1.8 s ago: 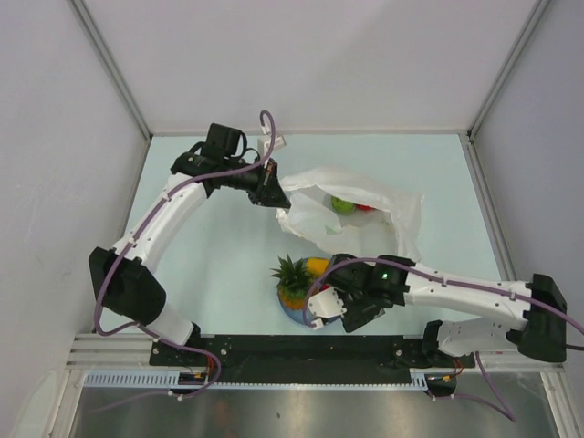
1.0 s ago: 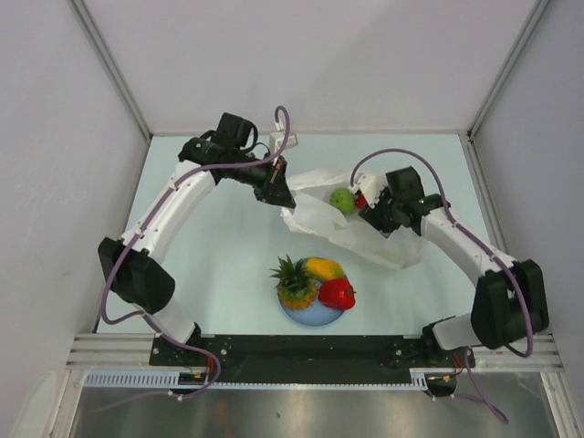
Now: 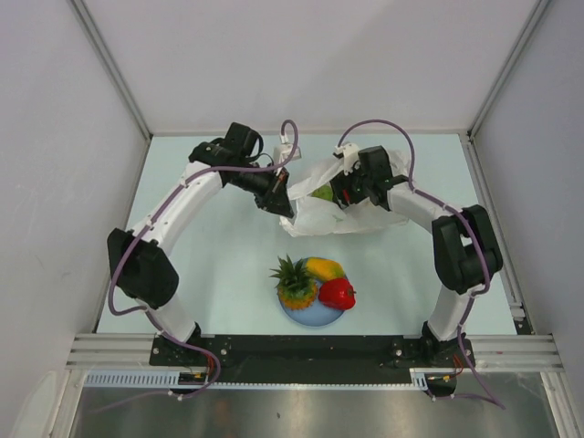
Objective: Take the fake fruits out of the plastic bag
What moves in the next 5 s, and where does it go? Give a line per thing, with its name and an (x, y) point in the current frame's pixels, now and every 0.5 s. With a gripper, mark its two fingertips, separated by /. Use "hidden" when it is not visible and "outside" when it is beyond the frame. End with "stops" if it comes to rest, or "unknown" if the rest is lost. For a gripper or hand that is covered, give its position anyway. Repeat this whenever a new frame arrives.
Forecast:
white plastic bag: (345, 196) (329, 188) (332, 180) (351, 179) (362, 210) (363, 209) (361, 206) (360, 212) stops
round green fruit: (322, 193) hidden hidden (336, 189) (335, 209) (324, 262) (322, 302) hidden hidden hidden hidden
red apple: (346, 194) hidden hidden hidden hidden (372, 198) (370, 197) hidden hidden hidden (365, 200)
robot's left gripper: (294, 216)/(294, 216) (290, 214)/(290, 214) (289, 214)/(289, 214) (294, 205)/(294, 205) (299, 196)/(299, 196) (301, 192)/(301, 192) (297, 191)/(297, 191) (293, 198)/(293, 198) stops
robot's right gripper: (335, 199)/(352, 189) (309, 194)/(332, 184) (313, 189)/(329, 180) (329, 195)/(341, 178) (330, 224)/(340, 206) (316, 287)/(316, 259) (325, 320)/(318, 292) (327, 332)/(316, 306) (326, 328)/(317, 303) (327, 327)/(318, 301) (327, 326)/(318, 296)

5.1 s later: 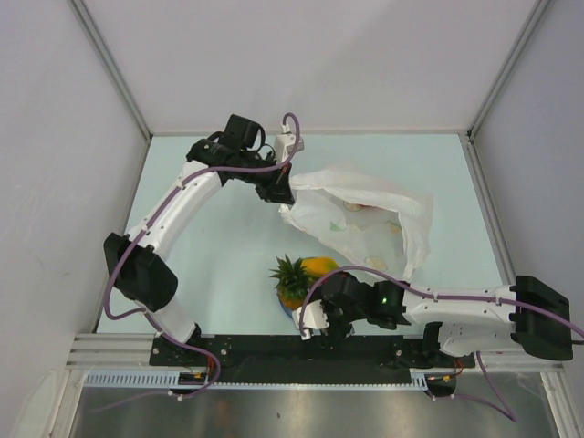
white plastic bag: (360, 216) (360, 218) (360, 218) (354, 212) (348, 206) (344, 199) (340, 193) (344, 197) (345, 196) (344, 187) (344, 183)
red apple: (365, 200) (366, 201) (366, 202) (359, 201) (352, 199) (347, 185) (343, 172) (352, 182) (354, 190) hidden (355, 174)
robot's left gripper: (294, 202)/(294, 202) (295, 202)/(295, 202) (301, 202)/(301, 202) (301, 214)/(301, 214) (301, 222)/(301, 222) (302, 224)/(302, 224) (295, 221)/(295, 221) (295, 204)/(295, 204) (304, 201)/(304, 201) stops
robot's right gripper: (328, 327)/(318, 295) (331, 315)/(321, 280) (348, 245)/(358, 227) (351, 210)/(366, 201) (344, 201)/(363, 192) (343, 177)/(353, 172) (355, 182)/(355, 182) (344, 195)/(345, 195) (336, 186)/(353, 178) (346, 183)/(368, 173) (360, 182)/(369, 177)

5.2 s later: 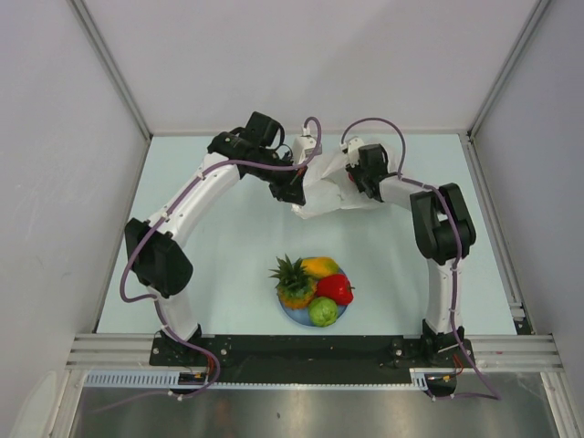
white plastic bag: (345, 183) (351, 183) (351, 184) (344, 189) (337, 192) (342, 185) (344, 184) (351, 187) (370, 199) (378, 194) (376, 186)
red apple: (355, 174) (361, 168) (355, 169) (349, 173) (344, 178) (347, 174) hidden hidden (375, 193) (383, 190) (378, 180)
robot's left gripper: (305, 204)/(305, 204) (305, 203)/(305, 203) (306, 201)/(306, 201) (304, 192)/(304, 192) (298, 211)/(298, 211) (306, 211)/(306, 211) (309, 224)/(309, 224) (302, 219)/(302, 219) (328, 219)/(328, 219) stops
robot's right gripper: (361, 181)/(366, 178) (365, 179)/(370, 177) (365, 177)/(367, 176) (371, 199)/(373, 198) (352, 203)/(363, 196) (333, 179)/(356, 169) (310, 162)/(331, 156) (384, 178)/(412, 178) (363, 200)/(390, 195) (371, 193)/(398, 187) (377, 183)/(388, 180)

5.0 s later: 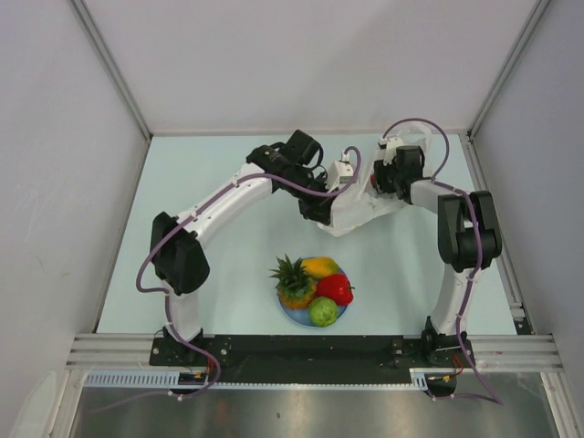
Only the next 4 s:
white plastic bag: (376, 186) (381, 181) (371, 164) (350, 163) (336, 163) (336, 164) (336, 164) (331, 168) (333, 178)
red apple: (378, 181) (375, 166) (354, 215) (321, 261) (320, 280) stops
robot's left gripper: (330, 223)/(330, 223) (332, 208)/(332, 208) (292, 157)/(292, 157) (283, 166)/(283, 166) (270, 157)/(270, 157) (273, 163)/(273, 163) (272, 163)/(272, 163) (265, 159)/(286, 168) (215, 160)/(244, 172)
robot's right gripper: (377, 184)/(388, 181) (374, 174)/(385, 167) (347, 234)/(351, 220) (325, 271)/(324, 256) (329, 286)/(328, 271) (333, 296)/(329, 270) (347, 278)/(347, 248) (366, 221)/(386, 203) (385, 198)/(415, 191)

